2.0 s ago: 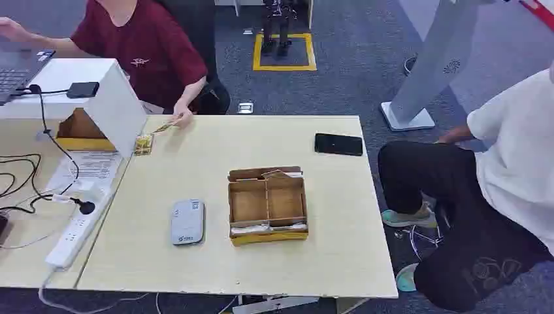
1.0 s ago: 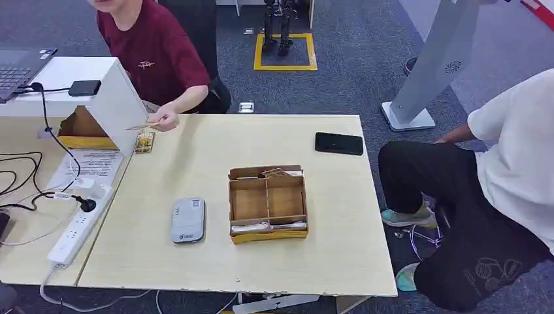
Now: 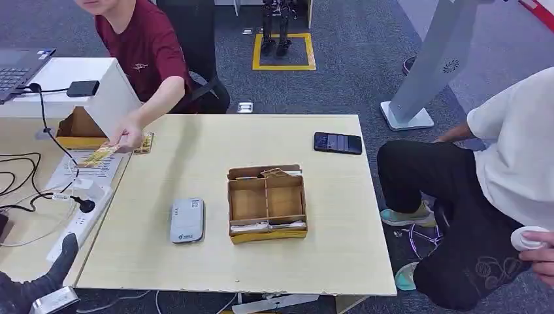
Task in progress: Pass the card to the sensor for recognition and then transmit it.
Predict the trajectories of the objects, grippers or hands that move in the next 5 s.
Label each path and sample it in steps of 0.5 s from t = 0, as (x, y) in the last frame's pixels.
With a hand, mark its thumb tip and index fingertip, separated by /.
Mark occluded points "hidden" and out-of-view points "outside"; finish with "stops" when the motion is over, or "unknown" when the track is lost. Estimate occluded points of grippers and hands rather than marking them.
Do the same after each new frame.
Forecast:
yellow printed card: (99, 156) (92, 185) (111, 206) (114, 215) (118, 215) (116, 214) (105, 211) (104, 212) (105, 214) (124, 216) (141, 221)
round white and gray puck: (531, 239) (516, 237) (506, 238) (505, 240) (506, 242) (507, 243) (512, 241) (518, 233) (487, 230) (488, 224) (490, 222)
left robot hand: (71, 236)/(12, 211) (104, 241)/(60, 209) (111, 222)/(94, 185) (112, 229)/(101, 181) (115, 231)/(104, 180) (117, 228)/(107, 187) (115, 215)/(116, 208) (116, 217)/(118, 210) (103, 217)/(104, 210) (126, 219)/(126, 212) (154, 225)/(154, 218)
right hand of person in maroon (image side): (111, 144)/(113, 151) (105, 168)/(112, 173) (119, 188)/(128, 189) (120, 198)/(128, 196) (126, 201)/(133, 198) (125, 202)/(133, 201) (123, 201)/(131, 210) (196, 155)/(209, 165) (202, 156)/(213, 165) (225, 147)/(237, 155) (251, 154)/(261, 167)
right hand of person in white (image side): (523, 235)/(519, 255) (506, 233)/(505, 252) (496, 235)/(495, 253) (495, 237)/(494, 255) (497, 242)/(495, 257) (497, 243)/(496, 257) (502, 241)/(499, 255) (504, 231)/(502, 243) (476, 228)/(478, 244) (483, 214)/(468, 223) (487, 211)/(470, 221)

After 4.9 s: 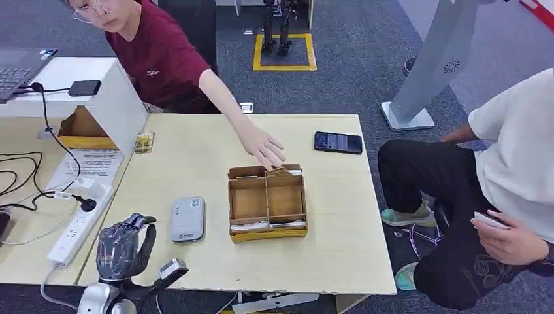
yellow printed card: (138, 221) (151, 218) (163, 215) (172, 212) (171, 211) (176, 211) (179, 211) (187, 213) (190, 210) stops
yellow printed card: (144, 143) (149, 138) (155, 134) (172, 137) (239, 196) (249, 226) stops
round white and gray puck: (492, 222) (484, 221) (477, 220) (470, 219) (468, 218) (464, 219) (461, 219) (454, 224) (453, 227) (452, 241) (451, 252)
left robot hand: (152, 226)/(153, 219) (160, 222)/(159, 214) (167, 219)/(165, 210) (173, 216)/(169, 205) (172, 214)/(168, 204) (174, 215)/(171, 204) (176, 215)/(172, 205) (182, 215)/(178, 206) (185, 212)/(183, 202) (185, 210)/(182, 200) (182, 209)/(178, 200)
right hand of person in maroon (image side): (258, 157)/(269, 170) (222, 144)/(230, 155) (187, 132)/(190, 141) (170, 128)/(171, 137) (232, 191)/(235, 199) (233, 218)/(239, 225) (213, 189)/(221, 193) (176, 187)/(205, 200) (177, 195)/(208, 204) stops
right hand of person in white (image side): (488, 212)/(472, 221) (480, 211)/(465, 221) (472, 210)/(459, 220) (466, 209)/(452, 219) (465, 207)/(449, 219) (462, 208)/(446, 220) (459, 209)/(443, 220) (452, 214)/(438, 226) (449, 218)/(435, 230) (447, 232)/(435, 245) (446, 243)/(435, 258)

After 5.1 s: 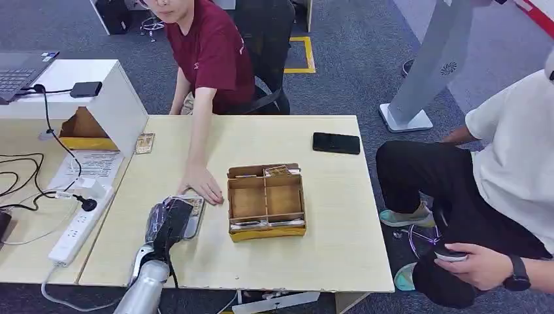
yellow printed card: (187, 206) (176, 206) (171, 206) (159, 210) (156, 216) (154, 216) (145, 208) (129, 202) (126, 200) (137, 183) (172, 143)
round white and gray puck: (451, 254) (450, 256) (453, 250) (453, 250) (456, 249) (472, 249) (477, 248) (481, 247) (481, 247) (483, 245) (502, 228)
left robot hand: (181, 209)/(177, 200) (171, 208)/(167, 199) (164, 209)/(161, 200) (153, 214)/(149, 205) (152, 218)/(147, 210) (152, 217)/(146, 211) (144, 211)/(133, 210) (129, 206)/(116, 205) (128, 204)/(113, 203) (133, 201)/(109, 189) (140, 202)/(103, 190)
right hand of person in maroon (image side): (178, 193)/(212, 204) (172, 193)/(199, 209) (170, 194)/(197, 211) (177, 193)/(206, 206) (181, 195)/(213, 202) (179, 192)/(206, 198) (175, 171)/(173, 175) (146, 173)/(138, 180) (140, 178)/(134, 186) (153, 168)/(148, 174) (185, 135)/(184, 142)
right hand of person in white (image side): (446, 245)/(435, 261) (444, 247)/(434, 262) (448, 242)/(436, 257) (447, 243)/(436, 257) (452, 242)/(440, 255) (472, 242)/(452, 251) (476, 241)/(456, 249) (479, 240)/(459, 248) (480, 240)/(460, 248) (483, 238)/(462, 247) (502, 220)/(481, 231)

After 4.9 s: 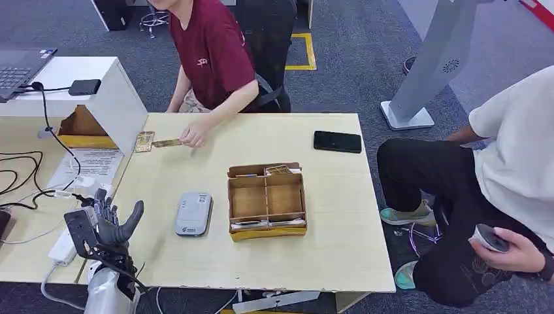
yellow printed card: (169, 143) (185, 142) (184, 142) (184, 142) (184, 142) (186, 140) (185, 139) (182, 139) (179, 137) (148, 141) (138, 144)
round white and gray puck: (491, 239) (544, 186) (547, 184) (522, 180) (504, 177) (491, 173) (488, 170) (486, 171) (480, 172) (475, 173) (472, 171)
left robot hand: (140, 202)/(103, 190) (140, 202)/(104, 190) (146, 205)/(103, 180) (196, 245)/(165, 200) (221, 257)/(223, 214) (237, 264)/(251, 221) (252, 264)/(269, 222) (257, 256)/(268, 213) (255, 251)/(262, 206) (254, 247)/(258, 201) (254, 246)/(257, 200)
right hand of person in maroon (image side): (183, 138)/(181, 142) (190, 122)/(198, 140) (191, 122)/(195, 135) (191, 123)/(196, 138) (187, 127)/(196, 139) (179, 131)/(189, 141) (177, 132)/(186, 142) (180, 131)/(188, 141) (176, 128)/(181, 134) (146, 134)/(153, 142) (137, 139)/(144, 150)
left hand of person in maroon (image side): outside (164, 109)/(155, 113) (154, 99)/(145, 103) outside outside outside outside outside outside outside outside
right hand of person in white (image side): (494, 230)/(470, 240) (532, 180)/(527, 194) (538, 177)/(532, 193) (510, 173)/(512, 190) (492, 170)/(495, 185) (479, 166)/(483, 182) (475, 162)/(479, 178) (473, 163)/(477, 178) (466, 166)/(471, 181) (461, 169)/(466, 183) (458, 166)/(462, 180)

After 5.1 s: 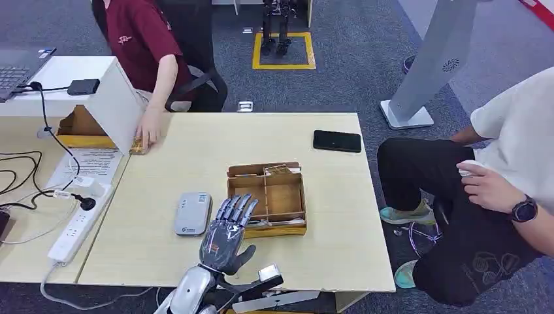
yellow printed card: (138, 145) (142, 137) (143, 136) (144, 135) (145, 134) (145, 134) (145, 134) (145, 134) (145, 134) (145, 134) hidden
yellow printed card: (249, 226) (249, 226) (249, 226) (249, 226) (249, 226) (249, 226) (248, 226) (235, 194) (214, 166) (191, 145) (176, 137)
round white and gray puck: (472, 170) (470, 171) (473, 166) (472, 166) (472, 167) (474, 168) (514, 141) (517, 136) (480, 143) (458, 151) (457, 155)
left robot hand: (254, 246)/(257, 200) (248, 243)/(248, 196) (249, 238)/(246, 190) (252, 237)/(249, 189) (254, 235)/(253, 197) (252, 227)/(254, 214) (252, 225)/(254, 217) (239, 190)/(240, 181) (215, 160)/(217, 152) (191, 138)/(191, 130) (171, 133)/(169, 125)
right hand of person in maroon (image side): (136, 140)/(144, 152) (139, 134)/(145, 142) (134, 138)/(140, 147) (130, 110)/(129, 116) (122, 70)/(114, 72) (121, 71)/(114, 72) (102, 37)/(97, 45) (101, 31)/(97, 37) (121, 53)/(114, 59) (155, 86)/(157, 92) (175, 129)/(185, 138)
right hand of person in white (image side): (457, 165)/(461, 180) (455, 167)/(460, 180) (458, 161)/(462, 175) (458, 163)/(461, 175) (459, 166)/(461, 177) (460, 168)/(463, 178) (501, 138)/(499, 152) (503, 134)/(501, 148) (465, 143)/(466, 157) (443, 151)/(445, 165) (442, 154)/(444, 169)

